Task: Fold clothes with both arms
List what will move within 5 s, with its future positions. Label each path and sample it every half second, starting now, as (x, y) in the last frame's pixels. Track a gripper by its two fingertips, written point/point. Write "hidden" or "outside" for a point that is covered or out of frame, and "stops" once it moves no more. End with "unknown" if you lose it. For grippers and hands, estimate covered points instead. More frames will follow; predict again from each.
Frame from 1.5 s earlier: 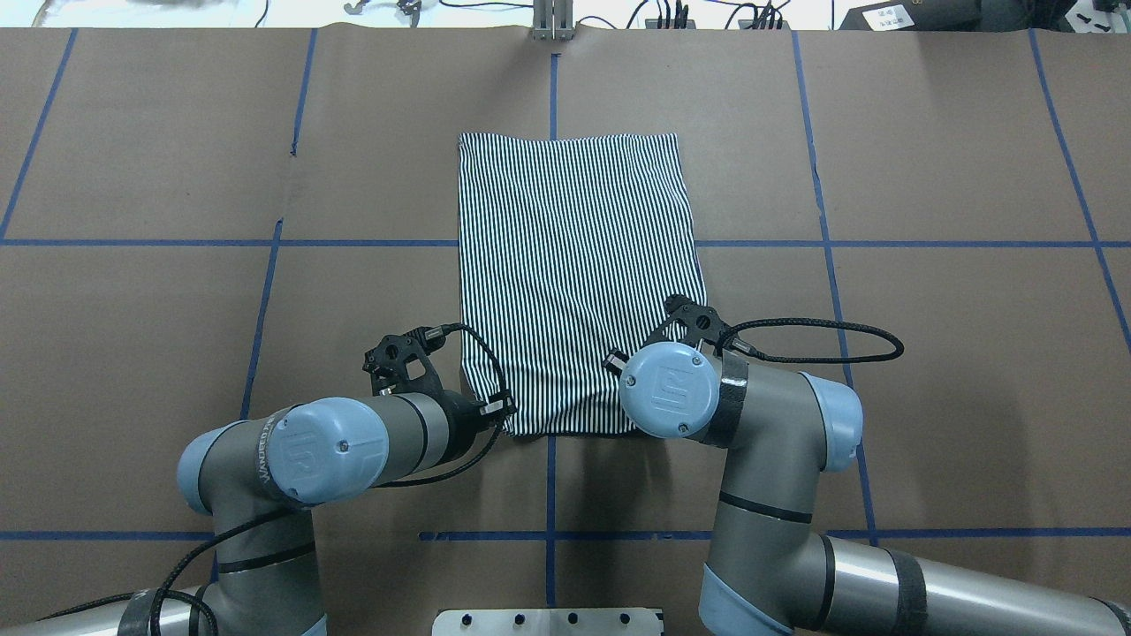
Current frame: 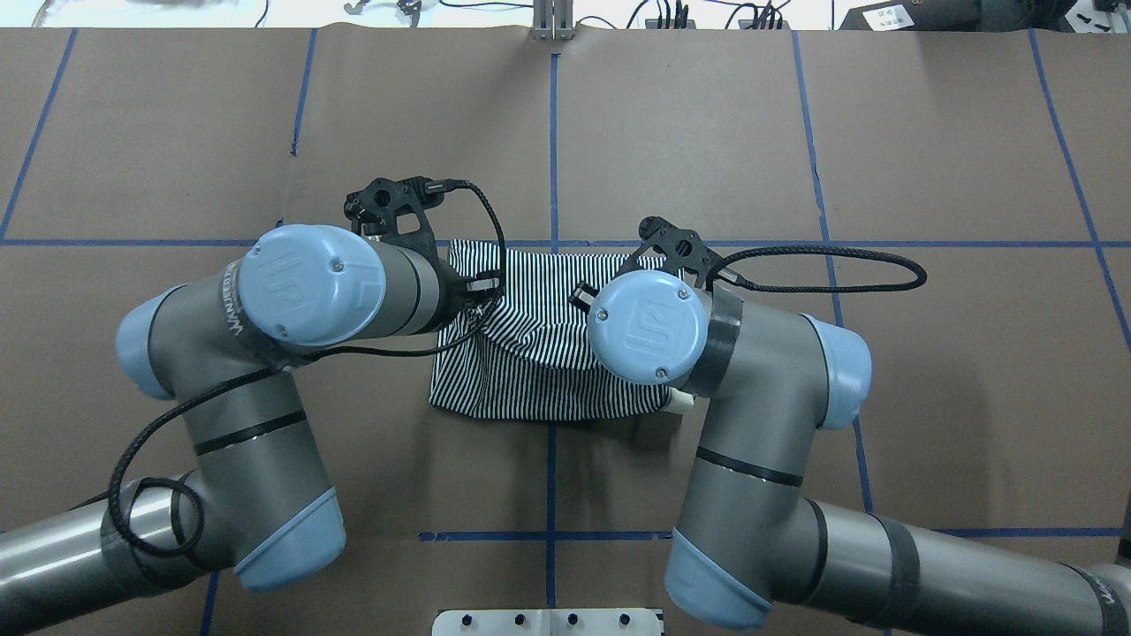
black-and-white striped garment: (558, 330) (561, 324) (562, 319) (563, 317) (565, 315) (565, 314) stops
robot's left gripper: (471, 300)/(473, 300) (478, 265)/(480, 265) (464, 266)/(475, 264) (396, 220)/(451, 224) (367, 206)/(430, 214) (366, 207)/(429, 214) (370, 210)/(433, 215) (378, 227)/(441, 229) (434, 286)/(495, 284) (431, 274)/(491, 273) (375, 189)/(435, 191)
robot's right gripper: (615, 324)/(620, 327) (599, 279)/(603, 282) (608, 265)/(613, 268) (567, 254)/(614, 273) (541, 311)/(605, 324) (554, 331)/(616, 339) (596, 259)/(655, 266) (657, 171)/(717, 176) (658, 152)/(720, 159) (666, 155)/(729, 162) (671, 155)/(733, 163)

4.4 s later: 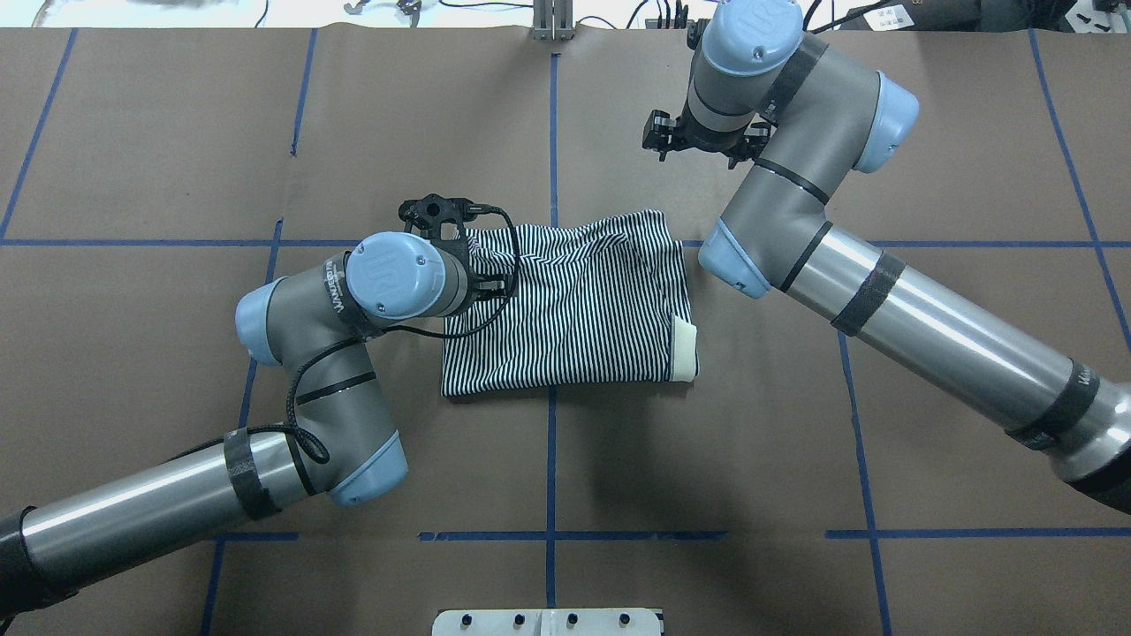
robot's left gripper: (440, 290)/(501, 288) (391, 213)/(451, 214) (356, 170)/(419, 176) (224, 137)/(290, 162) outside/(51, 150) outside outside outside outside outside outside
robot's right gripper: (663, 155)/(726, 163) (669, 154)/(732, 162) (695, 154)/(759, 161) (860, 161)/(928, 153) (1103, 227)/outside outside outside outside outside stops

